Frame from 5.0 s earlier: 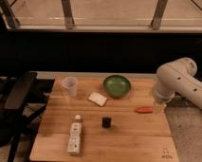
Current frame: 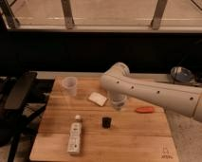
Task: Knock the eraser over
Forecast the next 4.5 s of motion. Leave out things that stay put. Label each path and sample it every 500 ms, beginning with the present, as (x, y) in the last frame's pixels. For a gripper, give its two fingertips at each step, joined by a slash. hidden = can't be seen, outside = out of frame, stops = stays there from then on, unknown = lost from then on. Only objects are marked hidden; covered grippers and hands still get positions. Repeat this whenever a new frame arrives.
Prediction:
black and gray eraser: (107, 123) (107, 123) (107, 123) (107, 123) (107, 123) (107, 123) (107, 123) (106, 134) (105, 138) (104, 138)
robot's right gripper: (118, 116)/(117, 114) (118, 118)/(117, 117) (119, 127)/(117, 124) (115, 122)/(114, 120) (114, 118)/(112, 116) (112, 114)/(111, 112) (111, 115)/(109, 113) (110, 123)/(108, 121) (110, 120)/(109, 118) (110, 118)/(108, 116)

